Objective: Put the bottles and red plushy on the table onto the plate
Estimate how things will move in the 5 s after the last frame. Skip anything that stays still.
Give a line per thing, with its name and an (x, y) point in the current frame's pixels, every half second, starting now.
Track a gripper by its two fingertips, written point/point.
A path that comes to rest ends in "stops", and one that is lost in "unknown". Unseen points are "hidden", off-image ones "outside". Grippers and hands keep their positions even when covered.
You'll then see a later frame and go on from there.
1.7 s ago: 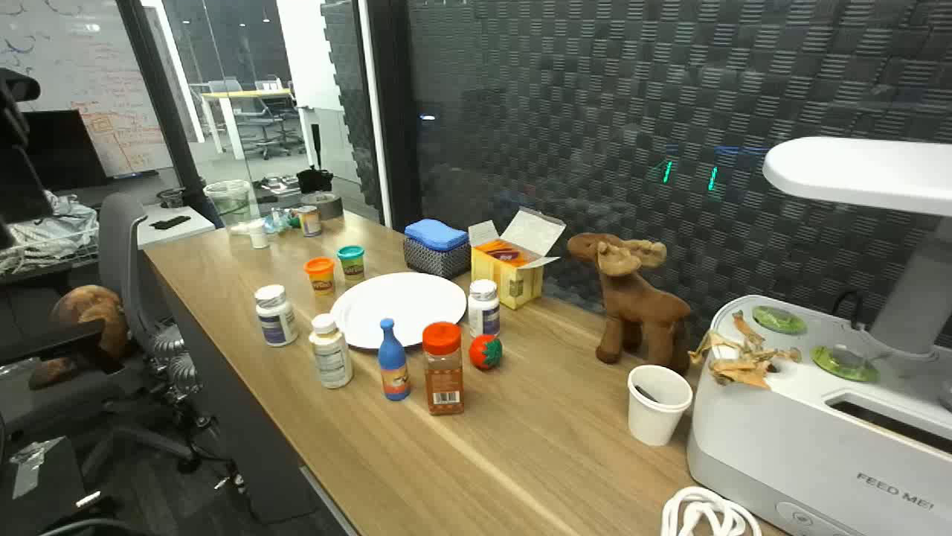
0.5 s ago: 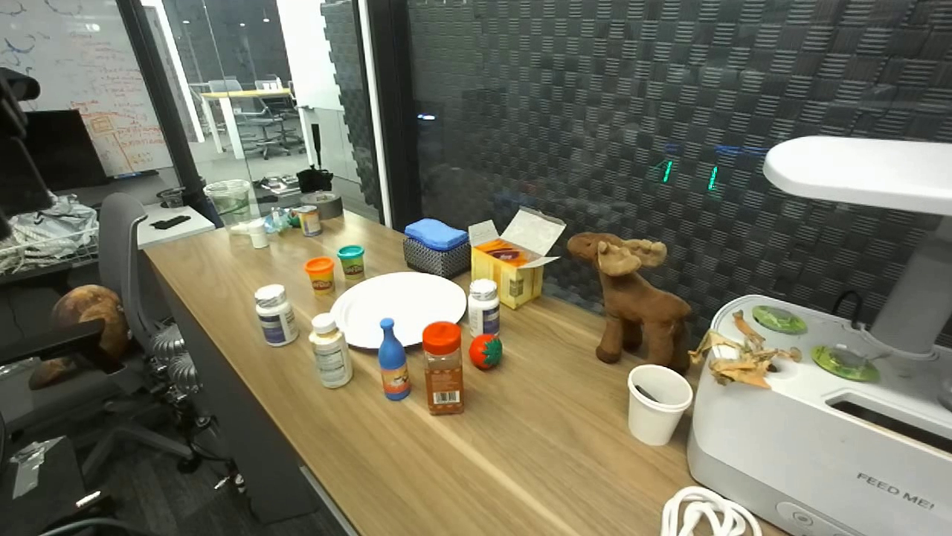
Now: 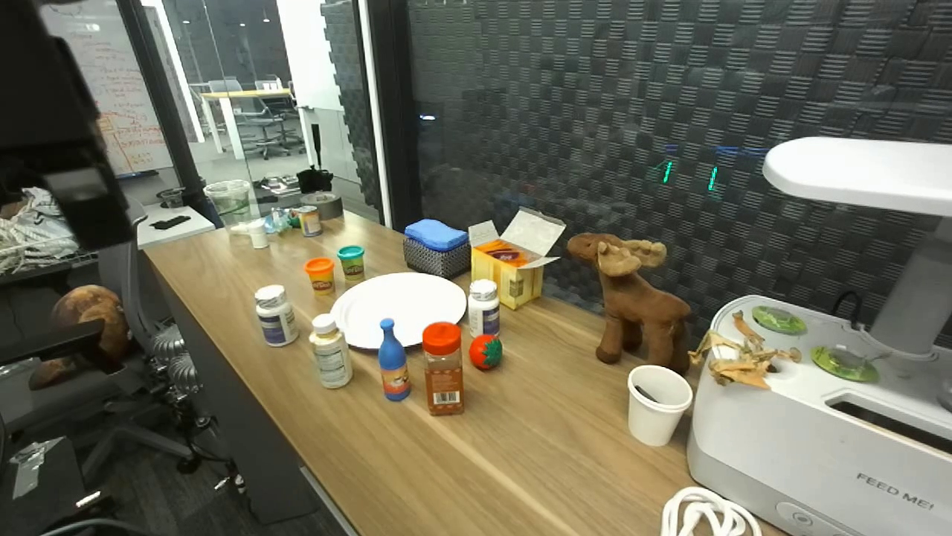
white pill bottle with blue label: (483, 308) (483, 308) (483, 308) (483, 308) (483, 308) (483, 308) (484, 309) (489, 308) (484, 285) (445, 277) (433, 286)
gripper: (114, 241)/(112, 214) (306, 253)/(262, 234) (432, 248)/(379, 235) (496, 259)/(445, 246) (524, 282)/(475, 267) (527, 296)/(478, 281) (517, 302)/(475, 287) (502, 301)/(480, 293) (501, 272)/(479, 268) (455, 260)/(435, 257) (441, 275)/(422, 271)

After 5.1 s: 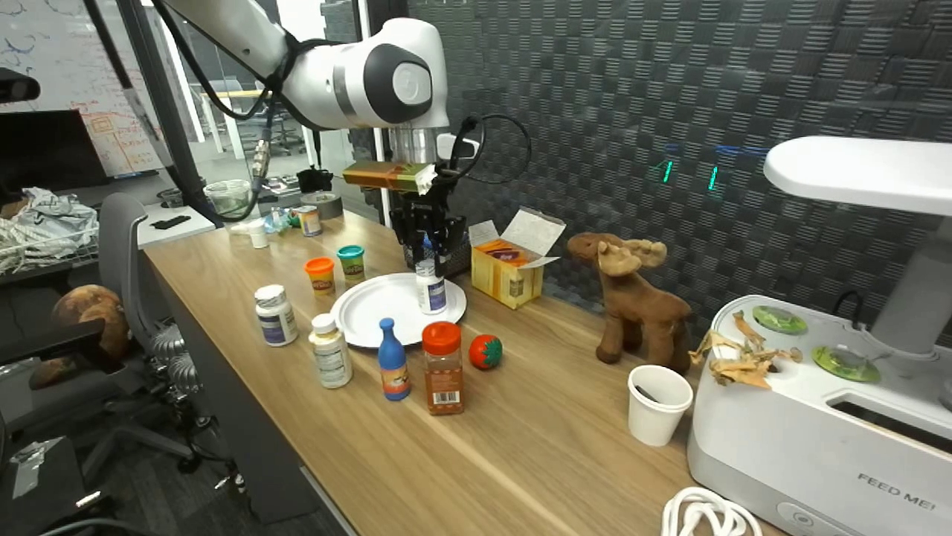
spice jar with red lid: (443, 368) (443, 368) (443, 368) (443, 368) (443, 368) (443, 368) (443, 368) (442, 352) (439, 331) (421, 290) (415, 294)
gripper: (441, 275)/(422, 271) (448, 270)/(417, 261) (464, 237)/(427, 225) (454, 286)/(432, 260) (434, 352)/(428, 312) (444, 362)/(439, 318) (453, 366)/(447, 322) (449, 363)/(447, 338) (449, 320)/(447, 297) (426, 274)/(419, 259) (422, 283)/(411, 271)

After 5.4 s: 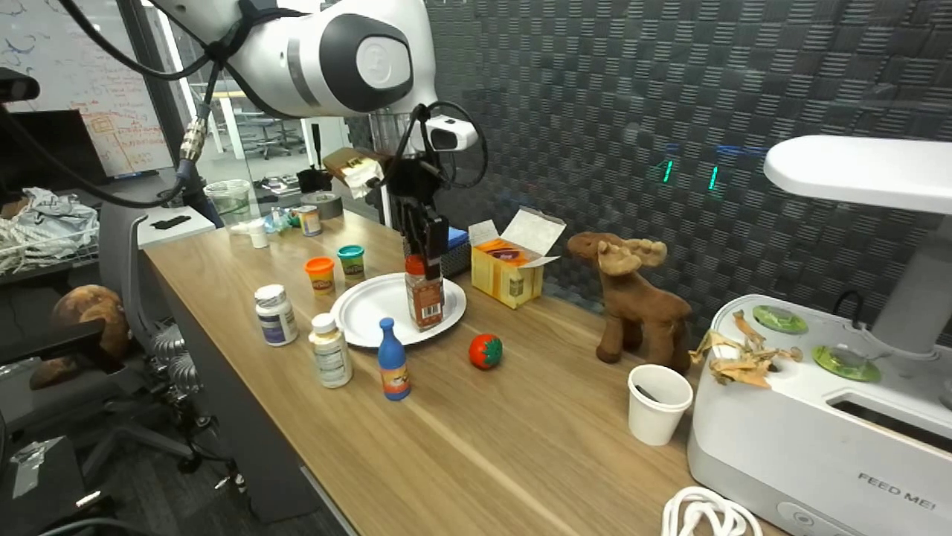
Play-Doh tub with teal lid: (351, 261) (351, 261) (351, 261) (351, 261) (351, 261) (351, 261) (351, 261) (358, 258) (379, 249) (395, 245) (394, 256)
gripper: (433, 278)/(421, 267) (440, 286)/(427, 275) (444, 280)/(423, 262) (406, 241)/(379, 228) (369, 252)/(341, 241) (370, 252)/(340, 241) (367, 257)/(336, 246) (366, 261)/(347, 254) (382, 252)/(364, 247) (413, 240)/(394, 237) (406, 251)/(390, 246)

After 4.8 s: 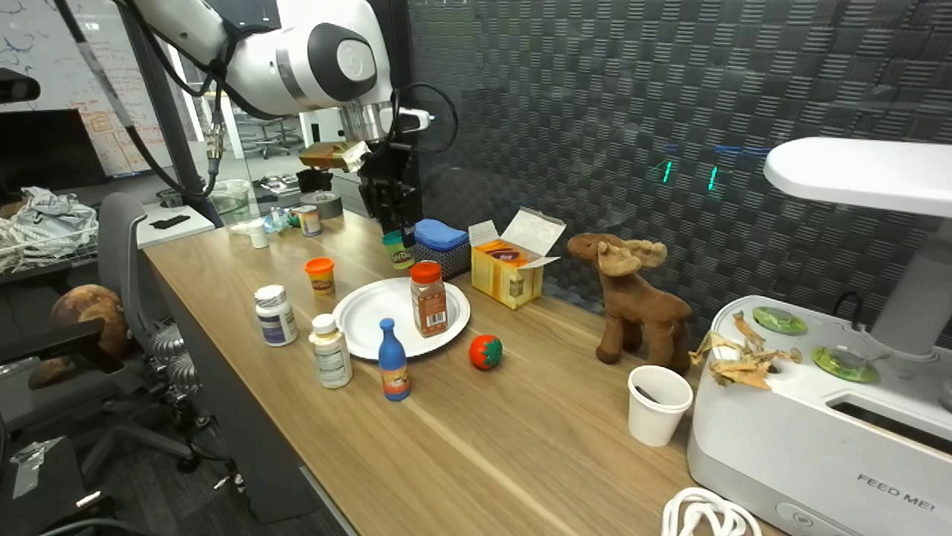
Play-Doh tub with teal lid: (399, 250) (386, 265) (395, 271) (397, 278) (391, 287) stops
gripper: (411, 245)/(394, 241) (397, 262)/(385, 256) (398, 276)/(393, 264) (405, 282)/(401, 267) (397, 291)/(394, 274) (389, 252)/(380, 228) (338, 234)/(326, 212) (318, 260)/(298, 239) (318, 271)/(294, 251) (319, 280)/(292, 261) (328, 271)/(307, 257)

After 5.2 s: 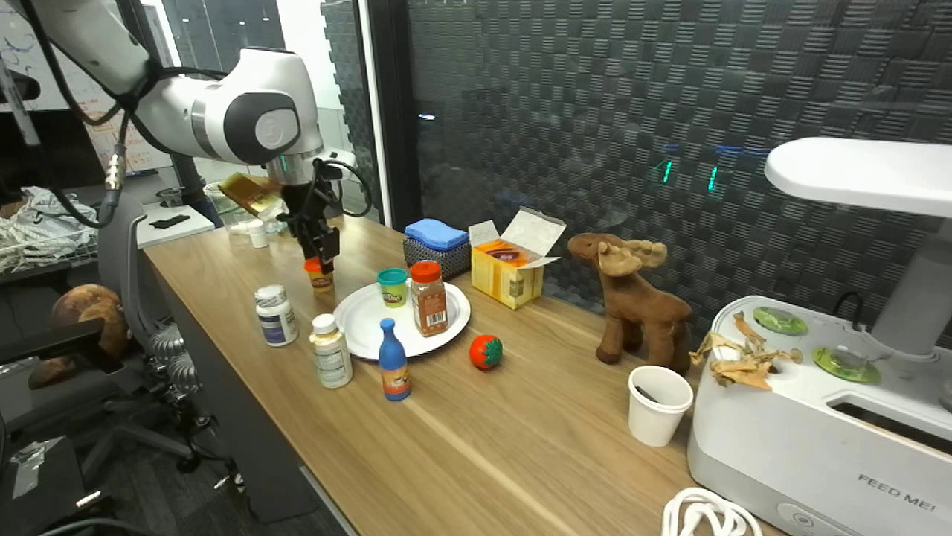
Play-Doh tub with orange lid: (320, 272) (338, 261) (352, 264) (364, 269) (358, 283) (355, 294) (361, 295) (364, 302) stops
gripper: (328, 271)/(312, 260) (344, 259)/(330, 250) (377, 241)/(365, 231) (371, 265)/(361, 254) (363, 280)/(354, 267) (359, 293)/(351, 278) (366, 292)/(357, 277) (369, 300)/(360, 285) (365, 295)/(348, 270) (332, 266)/(316, 244) (285, 270)/(275, 247)

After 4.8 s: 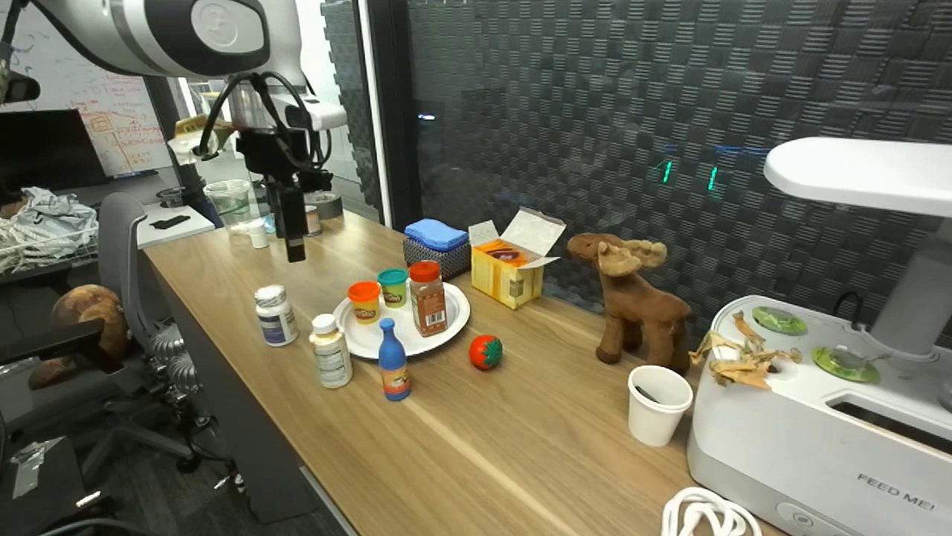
wide white pill bottle with blue label: (275, 316) (275, 316) (275, 316) (275, 316) (286, 297) (310, 279) (343, 270) (376, 262) (390, 266) (389, 280) (389, 291)
gripper: (299, 259)/(286, 237) (272, 296)/(263, 271) (271, 310)/(261, 284) (270, 311)/(264, 296) (272, 305)/(266, 293) (311, 255)/(303, 246) (363, 243)/(354, 235) (383, 248)/(374, 240) (385, 260)/(377, 250) (383, 276)/(375, 266) (383, 285)/(376, 274)

